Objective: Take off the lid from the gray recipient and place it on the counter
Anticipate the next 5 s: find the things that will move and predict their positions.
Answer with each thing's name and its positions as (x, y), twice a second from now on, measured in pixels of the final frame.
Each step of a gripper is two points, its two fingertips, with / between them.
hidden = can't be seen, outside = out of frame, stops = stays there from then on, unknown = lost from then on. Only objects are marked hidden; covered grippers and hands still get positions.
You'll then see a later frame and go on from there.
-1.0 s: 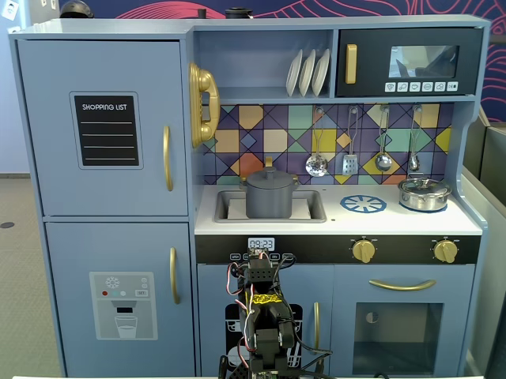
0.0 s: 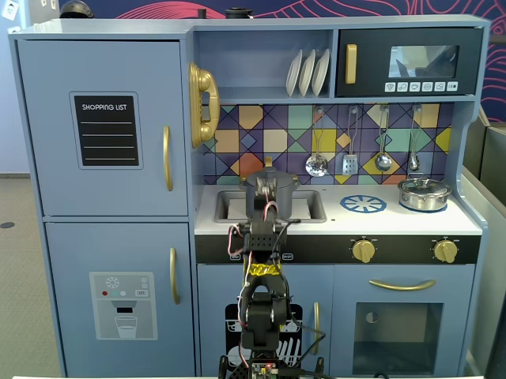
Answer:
gray pot lid: (270, 178) (270, 178) (270, 178) (270, 178) (270, 178) (269, 176) (282, 169) (319, 171) (341, 184) (348, 197) (354, 211)
black robot gripper: (263, 209)/(269, 209) (260, 180)/(269, 180) (266, 174)/(281, 174) (267, 173)/(284, 172) (266, 172)/(277, 172) (264, 170)/(273, 170) (278, 163)/(286, 163) (315, 165)/(324, 166) (338, 176)/(346, 179) (344, 190)/(352, 193) (350, 203)/(358, 206)

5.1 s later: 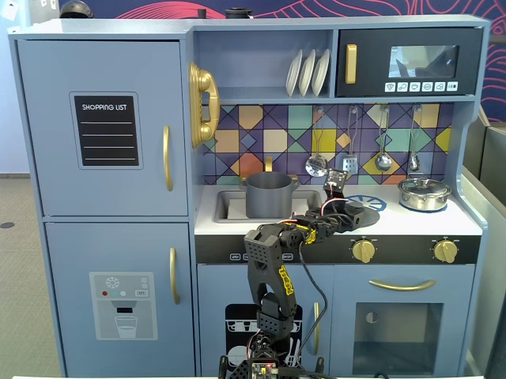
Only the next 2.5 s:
black robot gripper: (351, 206)/(360, 209) (351, 207)/(365, 211) (346, 204)/(364, 209) (319, 198)/(333, 202) (271, 236)/(277, 237) (267, 268)/(272, 268)

